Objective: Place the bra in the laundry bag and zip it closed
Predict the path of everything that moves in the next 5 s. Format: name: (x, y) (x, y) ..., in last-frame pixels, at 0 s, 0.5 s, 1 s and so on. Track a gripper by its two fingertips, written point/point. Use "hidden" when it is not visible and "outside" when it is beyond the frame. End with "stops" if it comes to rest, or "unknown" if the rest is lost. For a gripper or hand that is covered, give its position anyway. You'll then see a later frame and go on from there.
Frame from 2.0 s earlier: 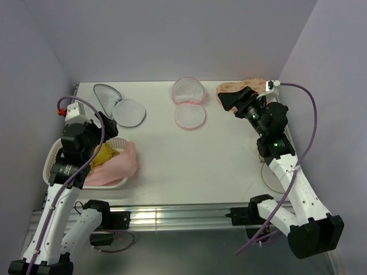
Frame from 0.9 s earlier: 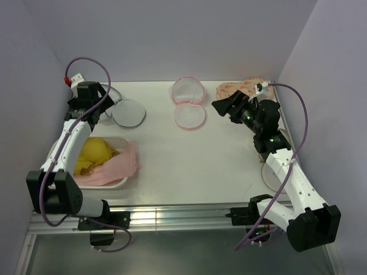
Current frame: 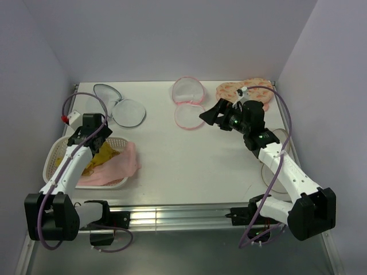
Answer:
yellow bra: (93, 157) (93, 157) (93, 157) (93, 157) (93, 157) (91, 154) (106, 100) (175, 112) (171, 143) (190, 152) (195, 155)
robot's left gripper: (90, 147)/(103, 133) (94, 151)/(106, 138) (94, 156)/(108, 143) (90, 156)/(105, 144) (94, 154)/(103, 148) (94, 138)/(94, 138) (102, 99)/(102, 99) (166, 111)/(166, 111) (165, 141)/(165, 141) (188, 147)/(188, 147) (195, 152)/(195, 152)
robot's right gripper: (200, 115)/(213, 119) (199, 117)/(211, 121) (197, 118)/(208, 123) (196, 120)/(206, 124) (195, 121)/(206, 126) (195, 122)/(206, 127) (196, 121)/(207, 126) (206, 118)/(219, 122) (210, 121)/(224, 125) (210, 123)/(224, 128) (212, 125)/(227, 129)

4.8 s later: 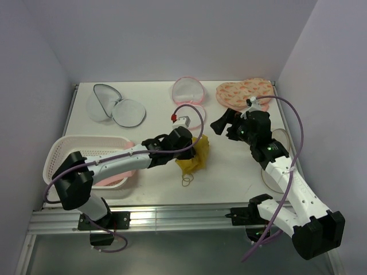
yellow bra: (194, 155) (195, 154) (201, 153) (239, 152) (196, 154) (188, 155) (186, 155) stops
robot's left gripper: (195, 152)/(195, 152) (191, 148)/(191, 148) (201, 144)/(201, 144) (220, 147)/(220, 147) (170, 162)/(170, 162) (154, 167)/(164, 162) (152, 162)/(164, 156) (152, 161)/(165, 156) (154, 156)/(160, 154) stops
robot's right gripper: (212, 124)/(227, 129) (212, 126)/(228, 130) (215, 128)/(231, 133) (225, 116)/(241, 122) (213, 123)/(228, 128) (209, 137)/(224, 141) (207, 143)/(222, 147) (207, 145)/(220, 150) (204, 143)/(216, 149) (203, 144)/(211, 148) (207, 148)/(207, 148)

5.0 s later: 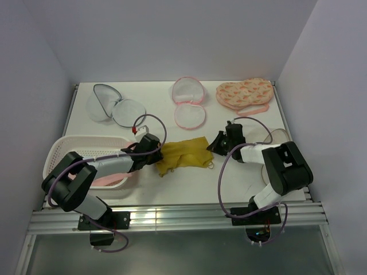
robot's left gripper: (157, 157)/(162, 155) (161, 160)/(165, 158) (170, 161)/(175, 159) (175, 159)/(181, 157) (164, 158)/(173, 154) (159, 157)/(170, 153) (162, 158)/(173, 154) (161, 159)/(172, 155) (164, 156)/(174, 152) (166, 155)/(175, 152) (161, 153)/(171, 148)
robot's right gripper: (208, 148)/(208, 148) (208, 140)/(208, 140) (199, 142)/(199, 142) (184, 144)/(184, 144) (179, 145)/(179, 145) (172, 144)/(180, 146) (185, 139)/(195, 142) (186, 145)/(198, 148) (181, 148)/(192, 152) (182, 153)/(186, 155) (185, 154)/(185, 154)

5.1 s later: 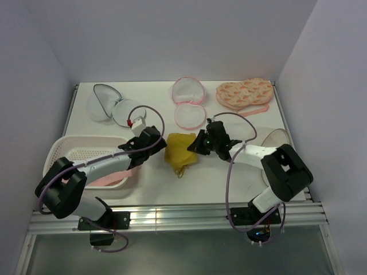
yellow bra: (181, 152) (190, 138) (193, 141) (193, 143) (194, 143) (195, 142) (197, 139) (199, 131) (194, 130) (187, 137) (182, 147)
grey-trimmed mesh laundry bag: (116, 107) (116, 107) (116, 107) (116, 107) (116, 105) (119, 102) (131, 102) (149, 111) (174, 138) (184, 152) (182, 153)
robot's left gripper: (153, 147)/(164, 140) (142, 134)/(150, 124) (136, 131)/(141, 120) (129, 130)/(132, 119) (129, 126)/(131, 119) (132, 120)/(132, 120) (137, 112)/(137, 112) (146, 124)/(146, 124) (168, 147)/(168, 147) (166, 162)/(166, 162) (165, 164)/(165, 164)
robot's right gripper: (188, 149)/(189, 149) (199, 136)/(199, 136) (202, 139)/(202, 139) (202, 140)/(202, 140) (202, 140)/(203, 140) (204, 139)/(204, 139) (206, 138)/(206, 138) (208, 129)/(208, 129) (208, 123)/(208, 123) (191, 135)/(191, 135) (190, 146)/(190, 146)

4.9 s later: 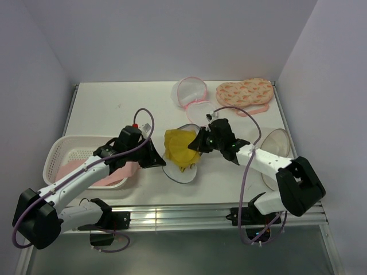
yellow bra: (182, 148) (185, 141) (188, 138) (190, 135) (185, 126) (181, 118) stops
grey-trimmed mesh laundry bag: (182, 153) (182, 151) (185, 149) (186, 147) (180, 136) (174, 126) (171, 126) (170, 131) stops
robot's left gripper: (165, 164)/(165, 164) (166, 164)/(166, 164) (168, 161)/(168, 161) (166, 155)/(166, 155) (159, 149)/(159, 149) (155, 126)/(156, 126) (142, 122)/(147, 120) (127, 124)/(134, 120) (121, 148)/(128, 144) (127, 155)/(134, 153) (127, 157)/(132, 155)
robot's right gripper: (189, 146)/(189, 146) (195, 136)/(195, 136) (199, 134)/(199, 134) (191, 126)/(206, 128) (198, 123)/(213, 126) (194, 130)/(206, 132) (192, 129)/(205, 131) (190, 126)/(203, 128) (192, 132)/(204, 133) (193, 135)/(205, 136) (194, 135)/(205, 136)

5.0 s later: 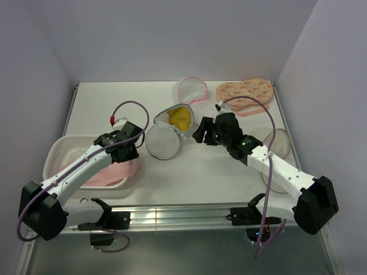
pink bra: (103, 169) (103, 169) (103, 169) (103, 169) (106, 160) (120, 135) (147, 146) (171, 166) (187, 172) (187, 173) (178, 171)
robot's left gripper: (127, 157)/(132, 155) (128, 157)/(132, 156) (129, 157)/(133, 156) (130, 156)/(130, 156) (125, 132)/(125, 132) (123, 96)/(123, 96) (164, 124)/(164, 124) (202, 163)/(202, 163) (225, 162)/(225, 162) (222, 165)/(222, 165) (199, 157)/(199, 157)
robot's right gripper: (194, 135)/(205, 136) (194, 136)/(205, 137) (194, 136)/(205, 137) (194, 136)/(205, 137) (195, 136)/(205, 137) (196, 133)/(207, 134) (204, 130)/(215, 131) (228, 124)/(240, 127) (235, 124)/(246, 127) (234, 123)/(246, 127) (229, 125)/(240, 128)

